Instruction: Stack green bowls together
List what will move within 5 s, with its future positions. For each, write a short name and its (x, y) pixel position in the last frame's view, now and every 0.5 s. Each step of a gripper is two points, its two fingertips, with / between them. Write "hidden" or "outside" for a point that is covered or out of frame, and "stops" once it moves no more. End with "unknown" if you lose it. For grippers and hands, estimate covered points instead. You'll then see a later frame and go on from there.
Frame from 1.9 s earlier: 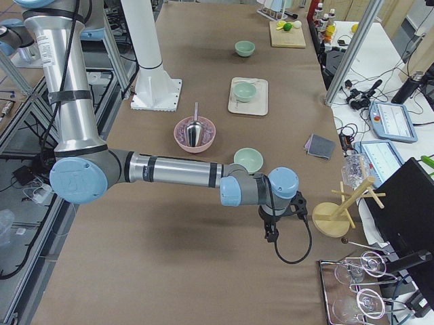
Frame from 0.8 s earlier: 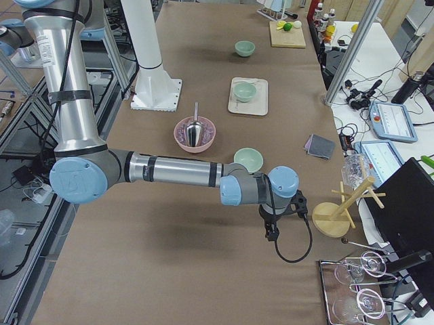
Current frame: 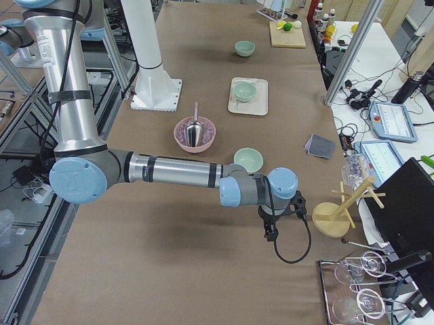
robot's left gripper: outside outside outside outside outside outside outside (241, 1)/(240, 4) (243, 21)/(242, 26) (241, 38)/(240, 43) (242, 45)/(241, 48)
robot's right gripper: (262, 212)/(267, 235) (261, 205)/(266, 227) (257, 194)/(260, 214) (253, 182)/(255, 201) (254, 173)/(257, 191) (254, 164)/(256, 181) (251, 169)/(252, 179) (250, 165)/(250, 166) (261, 129)/(260, 130) (252, 100)/(252, 101) (246, 92)/(246, 93)

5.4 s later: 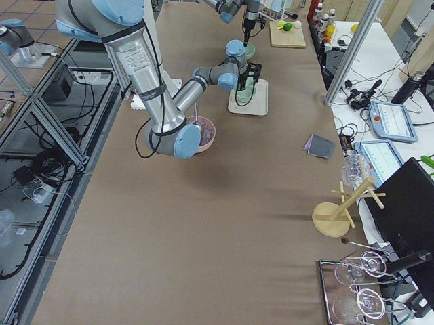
green bowl: (245, 50) (250, 51) (248, 59) (246, 68) (245, 78) (244, 85) stops
robot's left gripper: (243, 47)/(243, 48) (246, 48)/(246, 48) (242, 55)/(242, 55) (238, 68)/(238, 69) (239, 73)/(239, 74) (242, 75)/(243, 77) (247, 56)/(250, 59) (248, 25)/(246, 28) (246, 7)/(241, 12) (239, 4)/(235, 9) outside/(240, 2)
robot's right gripper: (244, 89)/(244, 90) (245, 91)/(245, 92) (247, 88)/(245, 94) (255, 87)/(251, 102) (258, 107)/(255, 124) (257, 129)/(255, 146) (256, 139)/(255, 157) (252, 172)/(255, 192) (250, 202)/(255, 225) (250, 213)/(254, 237) (252, 213)/(256, 236)

